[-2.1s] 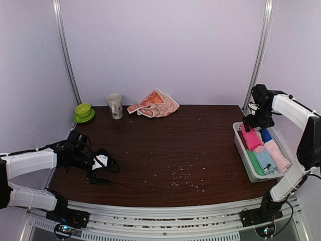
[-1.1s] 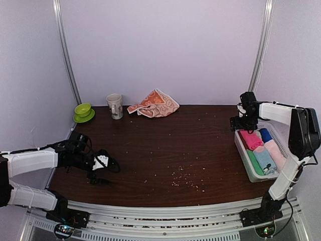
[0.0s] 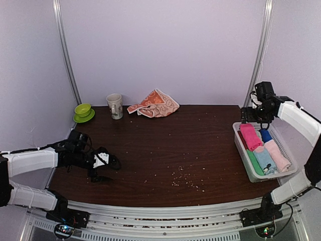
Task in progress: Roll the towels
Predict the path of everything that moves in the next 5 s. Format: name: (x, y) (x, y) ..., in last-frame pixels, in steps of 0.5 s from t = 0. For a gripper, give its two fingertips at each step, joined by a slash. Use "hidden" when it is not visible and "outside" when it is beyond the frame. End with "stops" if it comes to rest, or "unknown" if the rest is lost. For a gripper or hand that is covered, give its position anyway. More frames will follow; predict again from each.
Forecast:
orange bunny towel: (155, 105) (155, 105) (155, 105) (155, 105) (155, 106) (155, 112) (150, 128) (138, 139) (136, 141) stops
robot's left gripper: (113, 158)/(112, 179) (122, 110)/(129, 126) (134, 100)/(140, 113) (135, 107)/(138, 118) (136, 112)/(136, 112) (143, 117)/(143, 117) (132, 127)/(132, 127) (111, 139)/(111, 140) (97, 132)/(106, 148) (117, 149)/(115, 170) (118, 156)/(115, 171)
robot's right gripper: (241, 118)/(260, 118) (247, 109)/(266, 112) (233, 106)/(252, 109) (209, 115)/(229, 114) (202, 120)/(223, 117) (191, 127)/(211, 120) (178, 138)/(195, 127) (165, 160)/(180, 148) (169, 152)/(186, 141) (176, 147)/(194, 137) (177, 146)/(194, 137)

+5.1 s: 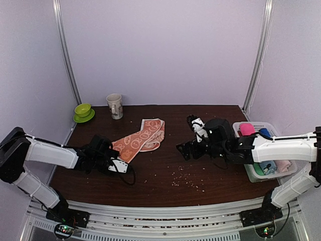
orange bunny towel: (136, 142) (136, 142) (136, 142) (135, 142) (130, 143) (126, 154) (127, 155) (127, 155) (138, 145) (142, 148) (143, 158)
robot's left gripper: (120, 155)/(116, 168) (124, 151)/(121, 163) (128, 153)/(126, 163) (129, 161)/(129, 162) (115, 130)/(115, 130) (106, 157)/(106, 157) (106, 174)/(106, 174) (108, 177)/(108, 177) (112, 158)/(112, 158) (114, 139)/(114, 140) (107, 144)/(107, 144)
robot's right gripper: (177, 147)/(194, 137) (178, 146)/(196, 136) (178, 147)/(196, 137) (179, 147)/(196, 137) (168, 149)/(185, 138) (147, 126)/(161, 119) (139, 130)/(152, 130) (134, 137)/(145, 136) (150, 135)/(151, 135) (150, 128)/(160, 126) (161, 160)/(178, 149)

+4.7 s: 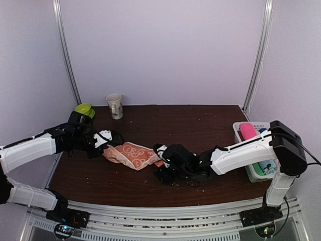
orange bunny towel: (137, 158) (147, 158) (147, 158) (147, 158) (147, 158) (148, 157) (149, 154) (153, 135) (158, 117) (159, 150) (160, 147)
robot's left gripper: (107, 146)/(108, 147) (107, 149)/(107, 150) (107, 150)/(107, 150) (108, 151)/(108, 152) (108, 151)/(108, 152) (109, 153)/(109, 153) (109, 154)/(109, 154) (105, 130)/(105, 130) (92, 93)/(92, 94) (110, 127)/(110, 127) (117, 129)/(117, 129)
robot's right gripper: (154, 172)/(167, 163) (169, 157)/(184, 146) (175, 162)/(185, 158) (172, 160)/(180, 158) (174, 157)/(180, 156) (175, 154)/(179, 154) (179, 152)/(180, 152) (192, 126)/(192, 126) (226, 94)/(226, 94) (209, 119)/(210, 119) (204, 123)/(204, 123)

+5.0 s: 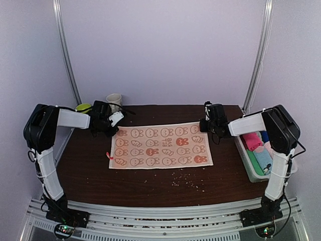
orange bunny towel: (160, 146) (159, 146) (159, 147) (159, 152) (159, 155) (159, 154) (159, 148) (159, 146) (158, 145) (158, 147) (158, 149)
robot's left gripper: (117, 128)/(117, 129) (114, 129)/(114, 129) (113, 130)/(113, 130) (111, 141)/(111, 142) (111, 151)/(111, 152) (111, 154)/(111, 155) (111, 133)/(112, 133) (112, 130)/(112, 130) (111, 129)/(112, 131) (111, 132)/(111, 134) (110, 140)/(110, 141)
robot's right gripper: (204, 122)/(204, 122) (201, 122)/(201, 122) (202, 126)/(203, 126) (204, 133)/(205, 133) (206, 138)/(206, 138) (204, 139)/(205, 139) (202, 122)/(202, 122) (200, 122)/(201, 122) (198, 119)/(199, 119) (200, 126)/(200, 126) (201, 129)/(201, 129)

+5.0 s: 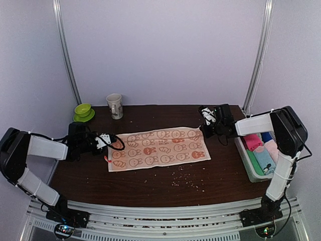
orange bunny towel: (158, 149) (158, 153) stops
robot's left gripper: (110, 140)/(110, 140) (108, 148)/(108, 149) (108, 153)/(108, 156) (108, 159)/(108, 161) (107, 163)/(107, 165) (107, 164)/(107, 166) (107, 161)/(107, 169) (108, 160)/(108, 167) (109, 167)/(109, 167) (109, 162)/(109, 162) (109, 161)/(109, 161)
robot's right gripper: (201, 128)/(201, 128) (203, 135)/(203, 135) (202, 141)/(202, 140) (203, 145)/(205, 144) (204, 147)/(206, 145) (205, 149)/(207, 147) stops

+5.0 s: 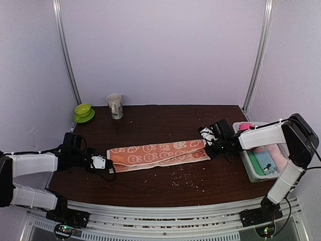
robot's left gripper: (109, 161)/(109, 161) (108, 161)/(108, 161) (108, 165)/(108, 165) (108, 168)/(108, 168) (108, 170)/(108, 170) (108, 166)/(108, 166) (107, 167)/(107, 167) (106, 171)/(106, 171) (106, 159)/(104, 170) (117, 122)/(119, 139) (120, 132)/(125, 142)
robot's right gripper: (207, 149)/(208, 148) (207, 148)/(208, 147) (208, 147)/(208, 147) (208, 150)/(209, 149) (208, 153)/(209, 152) (209, 152)/(209, 152) (208, 153)/(209, 152) (209, 154)/(210, 153) (206, 154)/(216, 146) (194, 133)/(205, 128) (191, 129)/(200, 129)

